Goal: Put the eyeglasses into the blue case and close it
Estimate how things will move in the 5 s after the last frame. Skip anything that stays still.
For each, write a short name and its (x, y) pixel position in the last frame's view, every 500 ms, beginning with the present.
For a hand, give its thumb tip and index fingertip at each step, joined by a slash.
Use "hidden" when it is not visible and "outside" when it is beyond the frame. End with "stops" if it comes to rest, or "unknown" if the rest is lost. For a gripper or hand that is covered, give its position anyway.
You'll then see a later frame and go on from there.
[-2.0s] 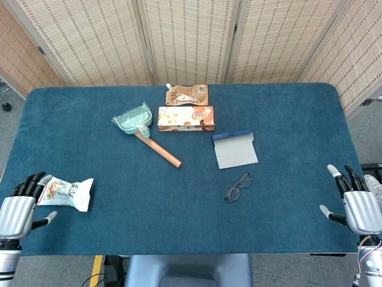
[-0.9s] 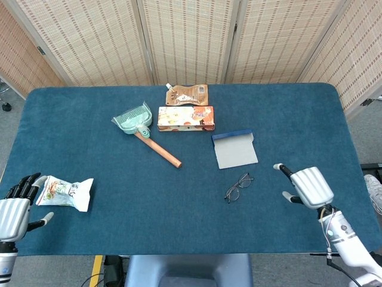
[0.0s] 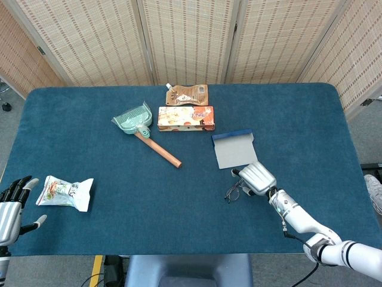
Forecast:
thin-framed eyeglasses: (239, 188) (239, 188) (239, 188) (238, 183) (241, 163) (237, 152) (233, 148) stops
right robot hand: (244, 189)/(233, 174) (242, 190)/(233, 178) (240, 189)/(234, 181) (240, 182)/(234, 174) (243, 164)/(239, 155) (240, 155)/(236, 145) (237, 153)/(232, 140) (237, 153)/(229, 127) (237, 151)/(228, 117) (236, 147)/(227, 113) (234, 148)/(224, 115)

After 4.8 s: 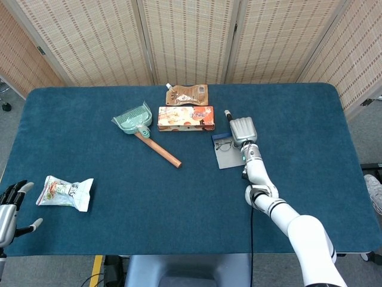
right robot hand: (235, 145)/(226, 111) (232, 152)/(221, 120) (242, 163)/(232, 136) (245, 169)/(237, 145) (242, 167)/(234, 144) (247, 168)/(239, 141) (249, 168)/(242, 137) (245, 167)/(239, 137) stops

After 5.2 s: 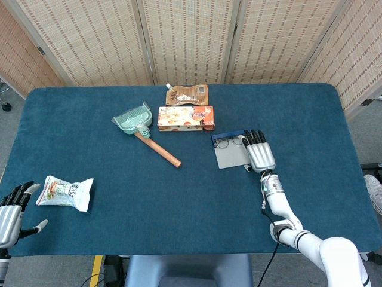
thin-framed eyeglasses: (230, 142) (227, 137) (227, 136) (227, 137) (227, 138) (230, 146) (237, 164) (239, 169) hidden hidden hidden
blue glasses case: (235, 149) (231, 143) (230, 139) (230, 140) (230, 139) (232, 148) (239, 166) (240, 168) (236, 166) stops
right robot hand: (245, 166)/(239, 136) (242, 158)/(238, 135) (238, 152)/(232, 132) (233, 155)/(230, 139) (233, 154)/(231, 140) (238, 160)/(236, 148) (247, 179)/(246, 167) (247, 176)/(244, 166) (239, 168)/(233, 155) (236, 162)/(226, 141) (238, 164)/(227, 137)

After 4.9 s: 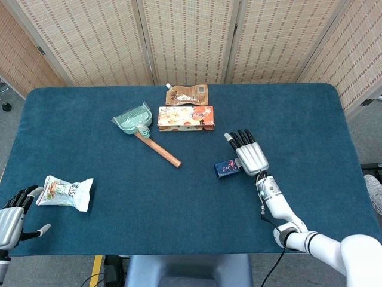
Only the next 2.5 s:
left robot hand: (50, 225)/(43, 188) (52, 225)/(45, 188) (50, 226)/(43, 189) (52, 223)/(45, 186) (54, 218)/(48, 181) (56, 215)/(50, 178)
right robot hand: (236, 160)/(226, 135) (245, 179)/(232, 145) (239, 173)/(232, 155) (245, 172)/(236, 145) (269, 174)/(265, 141) (300, 178)/(305, 142)

